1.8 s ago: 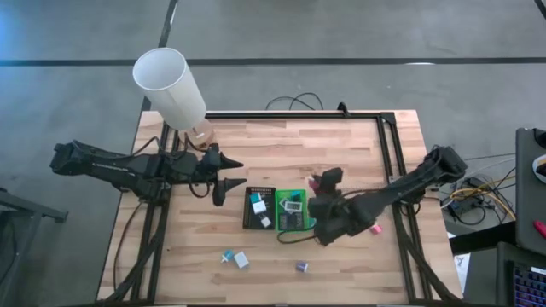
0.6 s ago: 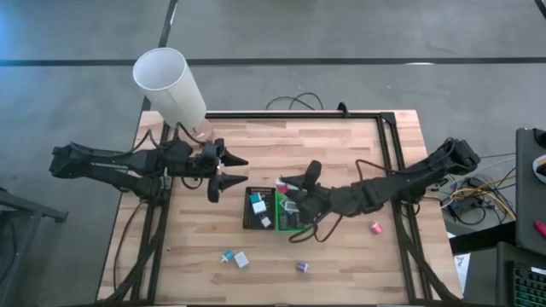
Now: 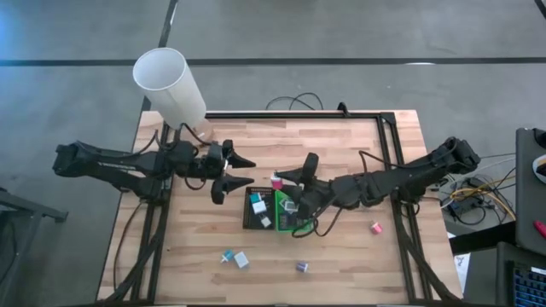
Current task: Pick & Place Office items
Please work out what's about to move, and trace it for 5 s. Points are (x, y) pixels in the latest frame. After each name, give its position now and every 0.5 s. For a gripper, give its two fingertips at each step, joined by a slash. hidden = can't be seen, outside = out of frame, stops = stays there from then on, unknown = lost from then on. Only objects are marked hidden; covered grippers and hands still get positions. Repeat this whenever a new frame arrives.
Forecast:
pink and white charger: (276, 182) (275, 180) (274, 179) (274, 178) (274, 178) (274, 178) (273, 177) (272, 177) (269, 177) (264, 179) (254, 186)
robot's left gripper: (256, 166)/(254, 180) (257, 166)/(255, 181) (264, 167)/(262, 182) (281, 169)/(278, 184) (281, 169)/(279, 184) (281, 169)/(279, 184) (280, 173)/(279, 181) (280, 174)/(279, 182) (280, 175)/(279, 182) (268, 172)/(267, 180) (258, 182)/(258, 189)
robot's right gripper: (276, 185)/(276, 176) (273, 184)/(274, 175) (273, 182)/(273, 173) (273, 183)/(273, 174) (273, 183)/(273, 174) (273, 182)/(273, 173) (273, 182)/(273, 173) (273, 183)/(273, 172) (272, 182)/(274, 161) (273, 181)/(275, 161) (286, 176)/(288, 156)

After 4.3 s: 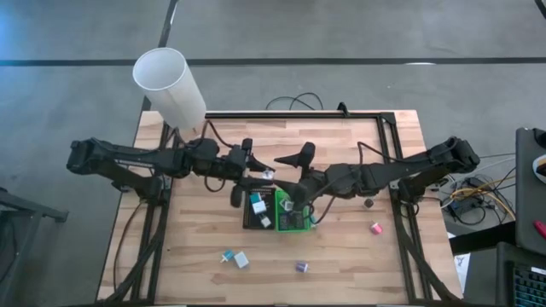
pink and white charger: (268, 177) (258, 183) (250, 190) (253, 198) (254, 206) (255, 212) (254, 217) stops
robot's left gripper: (275, 173)/(274, 181) (261, 175)/(260, 183) (254, 187)/(254, 194) (257, 195)/(259, 200) (262, 204)/(264, 209) (261, 207)/(263, 215) (267, 208)/(266, 217) (243, 193)/(243, 200) (224, 205)/(226, 211) (217, 229)/(220, 236) (222, 236)/(226, 244)
robot's right gripper: (273, 180)/(274, 161) (277, 178)/(279, 159) (294, 179)/(299, 158) (295, 185)/(300, 166) (296, 183)/(302, 166) (297, 183)/(302, 167) (297, 182)/(301, 167) (293, 178)/(297, 163) (288, 177)/(293, 162) stops

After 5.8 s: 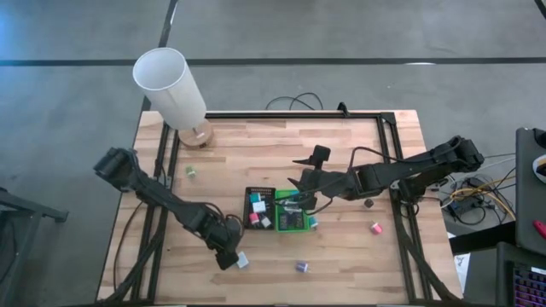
teal and white charger: hidden hidden hidden hidden hidden hidden hidden (230, 219) (242, 213) (256, 206) (259, 205)
robot's left gripper: (223, 247)/(227, 255) (225, 249)/(229, 257) (225, 249)/(230, 257) (226, 249)/(231, 257) (225, 252)/(229, 260) (228, 250)/(230, 256) (222, 235)/(225, 241) (225, 222)/(227, 227) (241, 208)/(243, 214) (252, 204)/(254, 210) (255, 204)/(257, 209)

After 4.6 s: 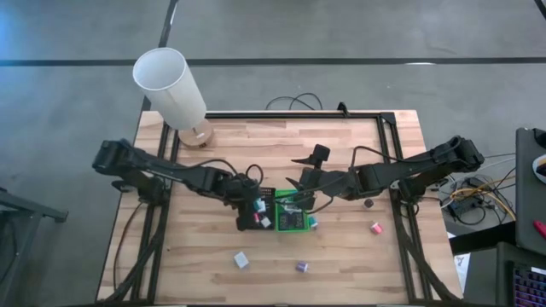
teal and white charger: (258, 205) (259, 205) (260, 207) (263, 216) (266, 220) stops
robot's left gripper: (255, 204)/(256, 210) (256, 204)/(257, 209) (256, 203)/(257, 210) (256, 207)/(257, 216) (256, 210)/(257, 220) (241, 226)/(241, 236) (233, 256)/(230, 271) (241, 274)/(239, 288) (226, 243)/(225, 256) (235, 241)/(228, 251) (237, 246)/(229, 254)
robot's right gripper: (286, 177)/(291, 162) (286, 177)/(291, 162) (287, 178)/(292, 162) (287, 178)/(292, 162) (288, 185)/(291, 170) (305, 199)/(311, 185) (321, 252)/(323, 236) (313, 277)/(312, 261) (309, 283)/(307, 267) (308, 280)/(308, 264) (307, 278)/(308, 262)

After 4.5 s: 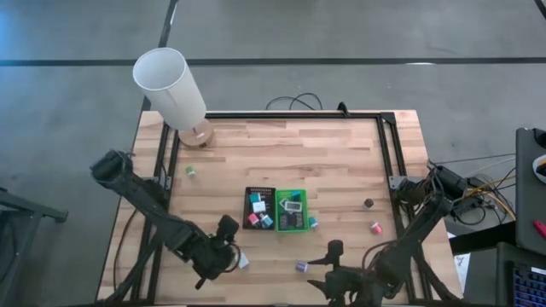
large white charger: (241, 260) (241, 260) (241, 260) (241, 260) hidden hidden hidden (275, 243) (267, 221) (255, 203) (254, 194)
robot's left gripper: (235, 241)/(228, 251) (237, 246)/(229, 254) (241, 257)/(233, 265) (244, 255)/(235, 262) (244, 255)/(235, 262) (246, 258)/(240, 264) (262, 257)/(256, 263) (278, 232)/(276, 239) (268, 217)/(268, 225) (251, 194)/(253, 203) (253, 192)/(255, 200)
robot's right gripper: (308, 280)/(308, 264) (307, 278)/(308, 262) (308, 276)/(309, 260) (308, 276)/(309, 260) (308, 276)/(309, 260) (308, 277)/(309, 260) (308, 277)/(309, 260) (308, 277)/(310, 261) (309, 272)/(311, 256) (309, 269)/(312, 253) (310, 268)/(312, 253)

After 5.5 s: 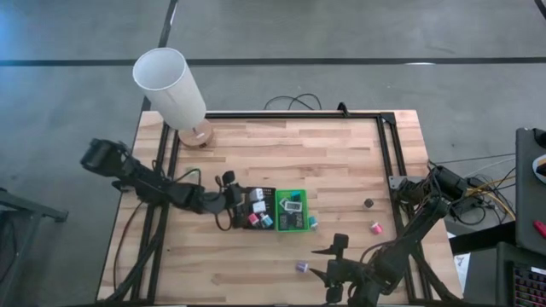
large white charger: (257, 194) (256, 201) (255, 207) stops
robot's left gripper: (255, 192)/(257, 200) (256, 195)/(258, 203) (262, 202)/(263, 218) (272, 245)/(263, 263) (269, 250)/(262, 267) (249, 221)/(247, 240) (246, 217)/(246, 236) (237, 211)/(238, 229) stops
robot's right gripper: (310, 268)/(312, 252) (310, 267)/(313, 252) (311, 266)/(313, 251) (313, 265)/(316, 249) (320, 259)/(321, 243) (324, 276)/(324, 262) (318, 271)/(319, 258) (298, 274)/(298, 260) (301, 273)/(302, 260) (303, 271)/(305, 259) (295, 290)/(296, 277)

